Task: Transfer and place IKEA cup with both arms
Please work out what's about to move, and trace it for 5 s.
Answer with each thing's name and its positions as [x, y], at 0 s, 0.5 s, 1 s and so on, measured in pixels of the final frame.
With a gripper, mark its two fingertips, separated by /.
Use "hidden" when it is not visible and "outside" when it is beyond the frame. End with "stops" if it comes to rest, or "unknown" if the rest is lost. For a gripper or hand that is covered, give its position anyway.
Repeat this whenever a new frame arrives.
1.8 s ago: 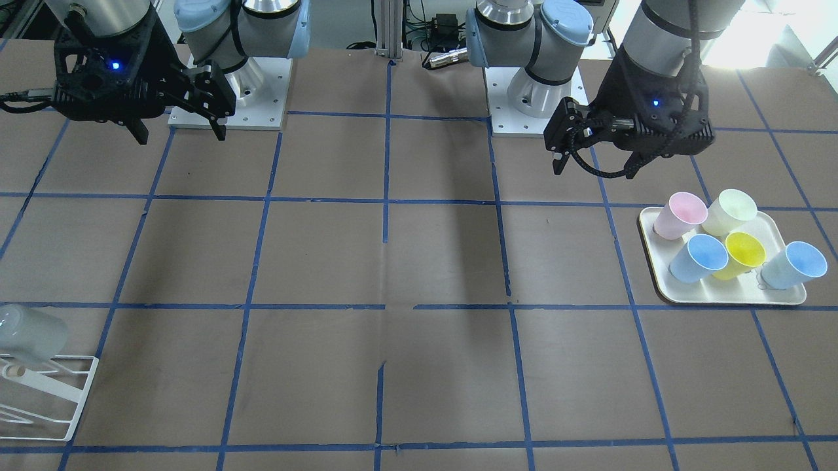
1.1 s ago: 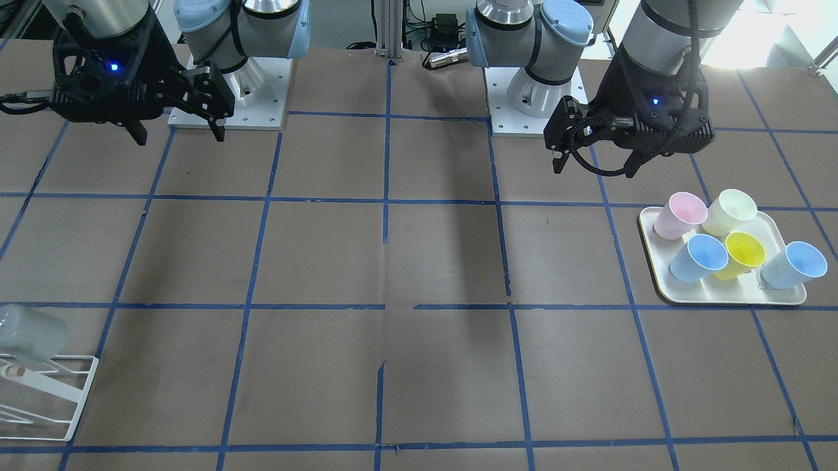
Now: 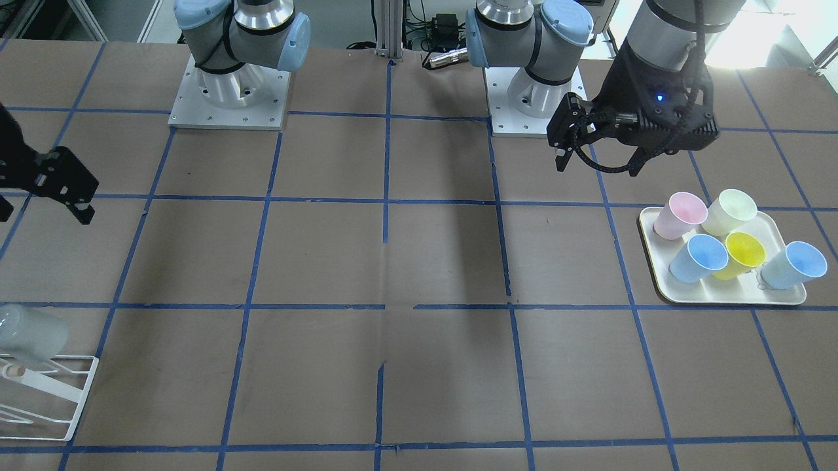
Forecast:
pale grey cup: [30, 334] [30, 334] [30, 334] [30, 334] [30, 334] [30, 334] [30, 334] [30, 334] [29, 336] [25, 334] [16, 282]
robot's right gripper: [89, 218]/[15, 215] [33, 258]/outside [3, 285]/outside [19, 298]/outside [30, 309]/outside [38, 314]/outside [43, 321]/outside [45, 323]/outside [40, 326]/[0, 328] [35, 325]/outside [6, 293]/outside

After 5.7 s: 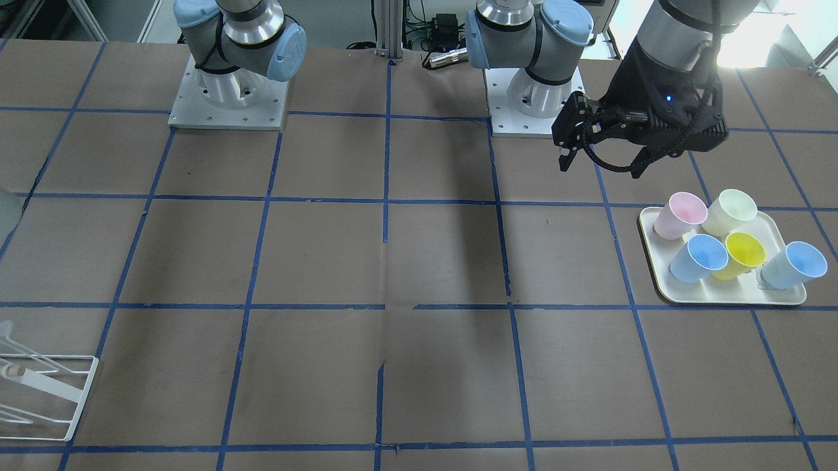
pale grey cup: [3, 211] [60, 199] [117, 187] [187, 178] [271, 172] [330, 156] [349, 141] [356, 127] [359, 120] stops
robot's left gripper: [629, 174]/[564, 168] [613, 175]/[561, 159] [588, 174]/[546, 152] [558, 172]/[525, 144] [519, 165]/[503, 124] [486, 179]/[477, 124] [451, 167]/[435, 102] [419, 146]/[401, 78] [407, 139]/[389, 71] [405, 139]/[389, 67] [403, 136]/[386, 63]
robot's right gripper: outside [37, 156]/outside [110, 163]/[64, 163] [198, 162]/[159, 169] [268, 152]/[240, 169] [318, 140]/[306, 163] [337, 112]/[340, 136] [339, 104]/[344, 127] [340, 102]/[345, 125] [340, 101]/[344, 125] [347, 97]/[351, 122]

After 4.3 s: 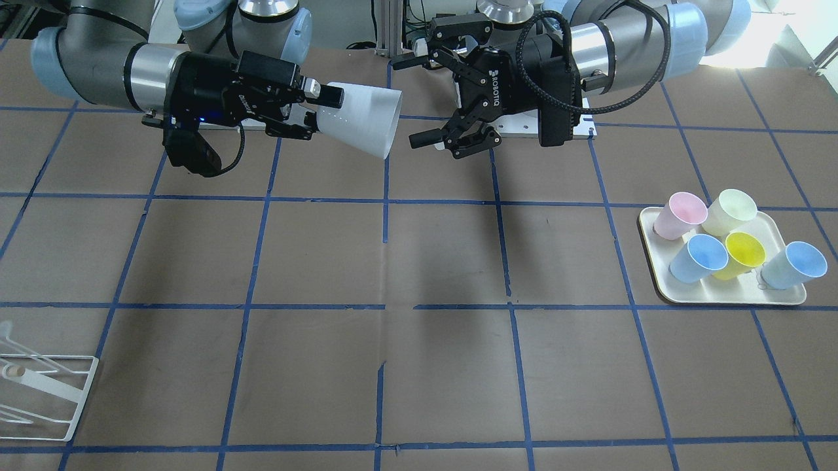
pale grey cup: [359, 119] [362, 117] [365, 114] [369, 110] [373, 106] [376, 110] [379, 114] [412, 143] [496, 182] [613, 213] [711, 230]
robot's left gripper: [407, 140]/[390, 69] [404, 137]/[387, 63] [396, 131]/[380, 64] [381, 118]/[371, 75] [375, 101]/[371, 86] [374, 95]/[372, 87] [374, 91]/[373, 87] [404, 115]/[403, 112] [455, 183]/[453, 181] [568, 229]/[566, 228] [716, 225]/[713, 225]
robot's right gripper: [340, 101]/[344, 125] [342, 100]/[346, 124] [354, 92]/[357, 118] [355, 87]/[358, 114] [355, 86]/[358, 113] [348, 77]/[352, 115] [347, 76]/[351, 115] [351, 94]/[337, 127] [317, 133]/[281, 153] [249, 151]/[196, 157] [203, 152]/[140, 150]

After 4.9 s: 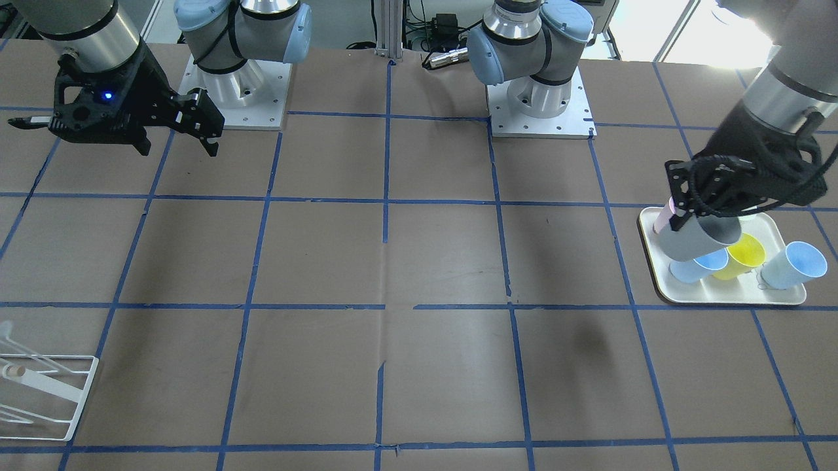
pale grey cup: [697, 235] [747, 216] [797, 197] [816, 194] [804, 204] [794, 212] [784, 219] [776, 221] stops
robot's left gripper: [676, 228]/[673, 227] [795, 209]/[792, 209] [824, 174]/[822, 173] [801, 191]/[798, 190] [785, 205]/[783, 204] [778, 210]/[776, 209] [772, 212]/[771, 212] [771, 216]/[769, 216] [800, 216]/[773, 208] [836, 206]/[797, 194] [762, 174]/[711, 166]
robot's right gripper: [214, 152]/[153, 152] [197, 150]/[131, 147] [214, 156]/[145, 156] stops

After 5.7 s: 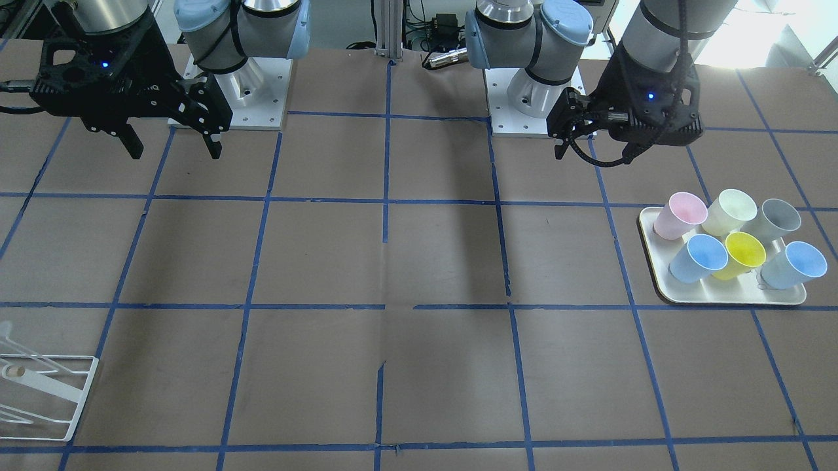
robot's left gripper: [624, 160]/[562, 156] [622, 168]/[557, 163] [609, 153]/[546, 147] [607, 148]/[545, 144] [608, 146]/[546, 145] [610, 145]/[548, 144] stops

